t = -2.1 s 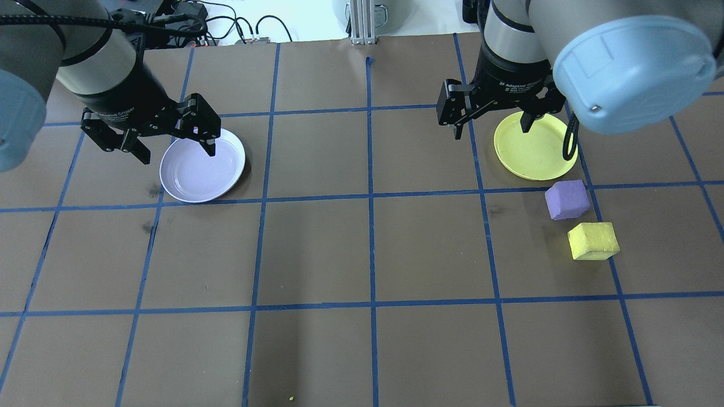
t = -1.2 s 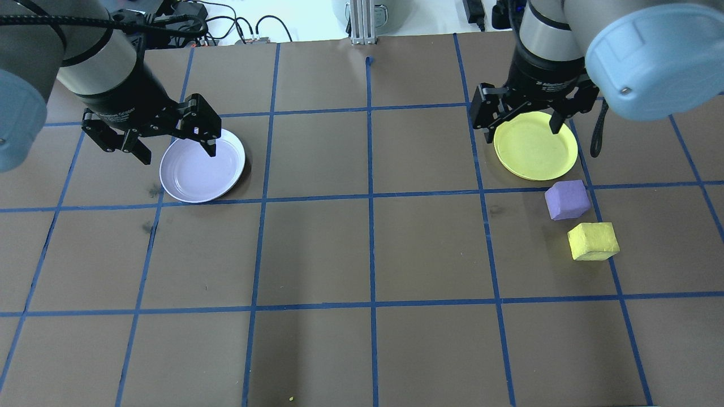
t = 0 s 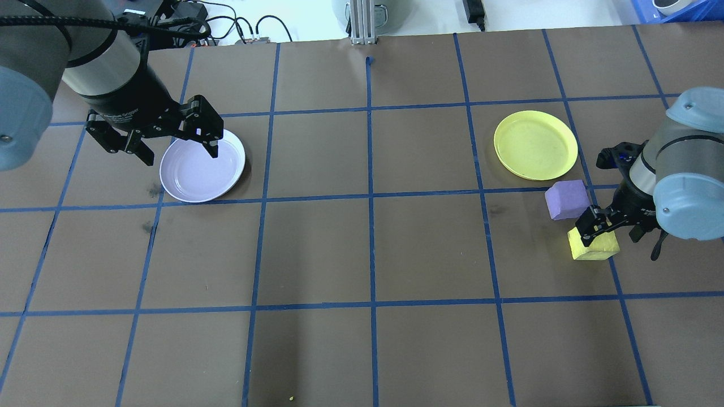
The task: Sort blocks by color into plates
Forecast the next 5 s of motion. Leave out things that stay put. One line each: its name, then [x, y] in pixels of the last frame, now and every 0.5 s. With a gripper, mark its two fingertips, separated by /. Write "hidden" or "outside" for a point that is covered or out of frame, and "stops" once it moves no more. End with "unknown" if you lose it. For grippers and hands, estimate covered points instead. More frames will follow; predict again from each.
yellow block: [593, 241] [593, 241] [597, 241] [604, 208] [594, 162] [558, 134] [541, 143] stops
robot's right gripper: [587, 243]/[633, 239] [587, 247]/[618, 245] [586, 244]/[614, 244] [602, 215]/[636, 215] [580, 159]/[614, 159] [542, 132]/[573, 131] [525, 138]/[566, 137] [528, 136]/[570, 134] [543, 159]/[587, 155] [546, 192]/[584, 191] [564, 210]/[581, 208]

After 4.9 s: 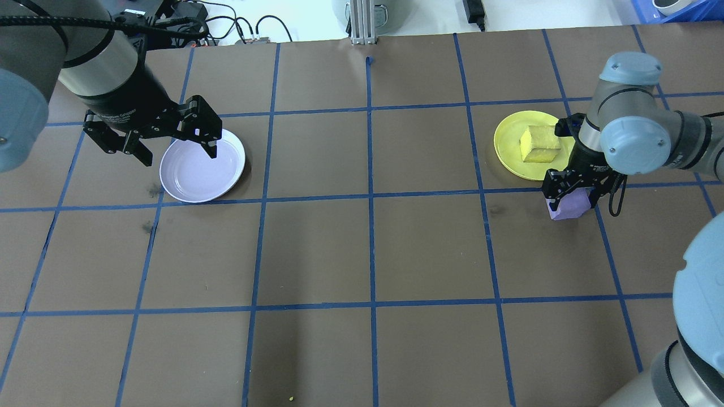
purple block: [568, 201] [574, 199] [526, 203] [419, 219] [337, 225] [312, 238] [303, 234] stops
robot's left gripper: [152, 160]/[212, 153] [152, 160]/[212, 153] [152, 160]/[212, 153] [153, 160]/[213, 153] [153, 161]/[213, 154] [154, 162]/[213, 154] [156, 163]/[215, 155] [193, 175]/[250, 162] [238, 205]/[288, 186] [256, 234]/[302, 218] [270, 236]/[313, 220]
robot's right gripper: [561, 209]/[578, 208] [570, 207]/[589, 206] [530, 207]/[553, 208] [407, 225]/[430, 226] [310, 230]/[336, 231] [288, 240]/[333, 238] [331, 209]/[377, 208] [465, 174]/[518, 172] [525, 140]/[588, 136] [524, 130]/[588, 126] [531, 142]/[597, 138]

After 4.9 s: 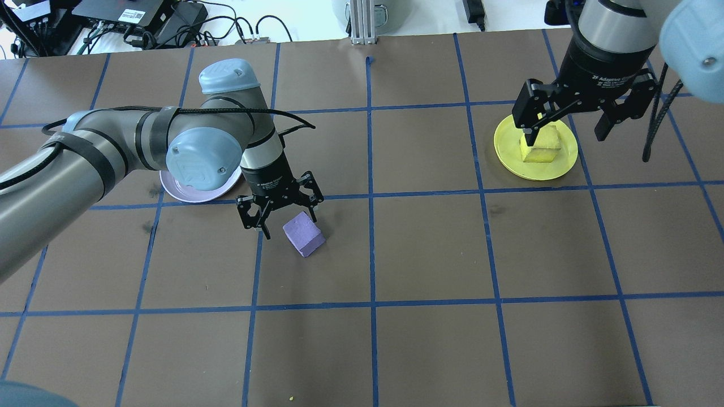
purple block: [303, 234] [303, 234] [305, 234] [305, 229] [275, 188] [220, 153] [187, 155] [194, 162] stops
robot's left gripper: [269, 236]/[312, 220] [276, 237]/[317, 222] [295, 239]/[316, 230] [306, 230]/[306, 230] [282, 193]/[282, 193] [221, 145]/[221, 145] [173, 153]/[201, 151] [165, 155]/[202, 154] [164, 132]/[206, 133] [168, 103]/[220, 104] [159, 117]/[219, 117]
robot's right gripper: [531, 140]/[596, 135] [532, 132]/[599, 127] [533, 113]/[599, 109] [535, 114]/[601, 111] [538, 117]/[606, 116] stops

